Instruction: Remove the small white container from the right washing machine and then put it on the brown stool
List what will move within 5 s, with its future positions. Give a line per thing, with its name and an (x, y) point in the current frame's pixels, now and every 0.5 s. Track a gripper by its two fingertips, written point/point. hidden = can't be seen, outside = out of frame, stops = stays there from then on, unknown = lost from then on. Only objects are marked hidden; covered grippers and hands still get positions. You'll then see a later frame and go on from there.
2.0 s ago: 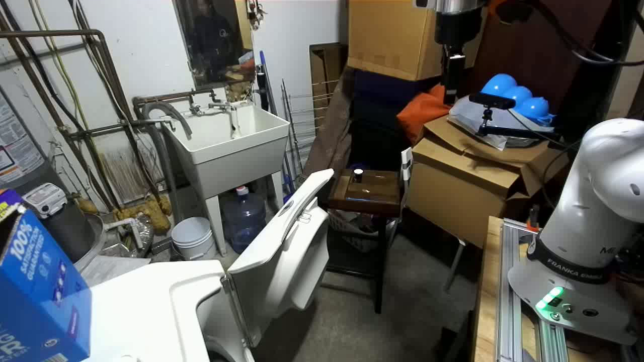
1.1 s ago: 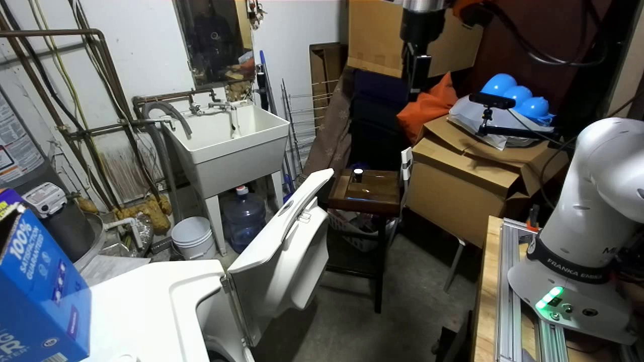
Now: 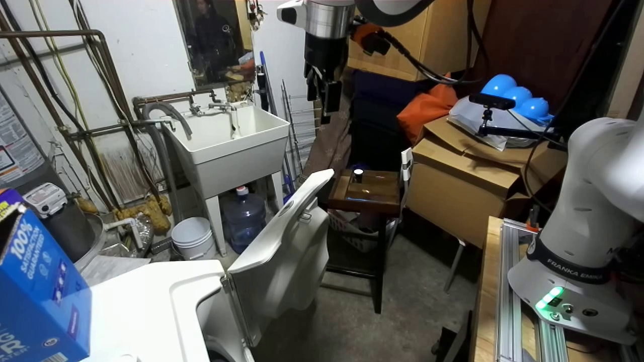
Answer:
gripper: (312, 100)/(324, 122) (283, 127)/(297, 152) (227, 228)/(260, 271) (219, 247)/(253, 293) (229, 255)/(235, 305) (199, 272)/(178, 326) (197, 304)/outside (184, 307)/outside (150, 334)/outside (136, 343)/outside (141, 344)/outside

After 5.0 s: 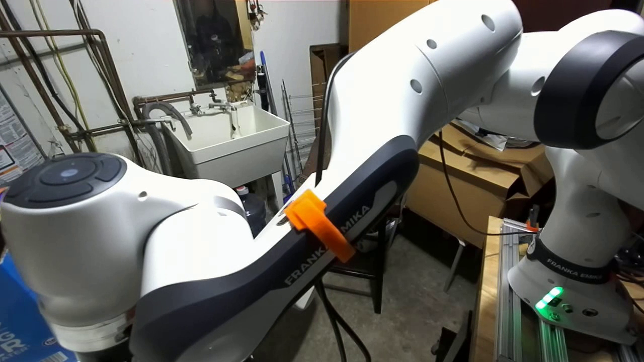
small white container: hidden hidden hidden (171, 346) (219, 318) (263, 274) (306, 230) (345, 192) (364, 175) (379, 161) (377, 155)
gripper: (141, 344)/outside (141, 354)/outside (132, 343)/outside (184, 290)/(166, 313) (221, 282)/(204, 302) (241, 256)/(223, 270) (308, 204)/(292, 211) (350, 184)/(334, 188) (364, 171)/(349, 174) (390, 155)/(377, 155) (394, 153)/(382, 152)

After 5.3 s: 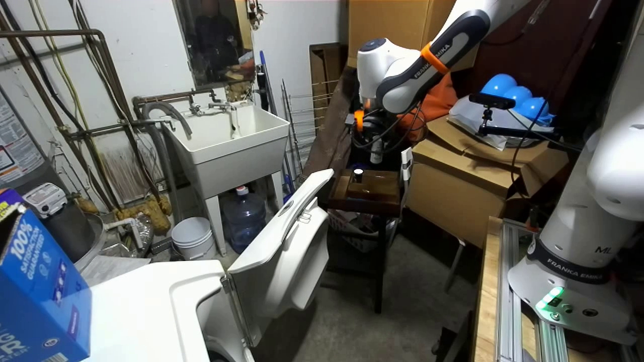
small white container: (376, 151) (374, 153) (373, 156) (374, 161) (380, 171) (381, 169) (376, 173) (373, 175) (370, 177) stops
gripper: (383, 148)/(372, 146) (380, 150)/(370, 148) (380, 159)/(371, 157) (378, 160)/(368, 159) (386, 169)/(377, 168) (387, 168)/(378, 167) (380, 171)/(371, 170) (381, 172)/(372, 172) (376, 175)/(367, 174) (374, 178)/(365, 176) (376, 176)/(361, 174)

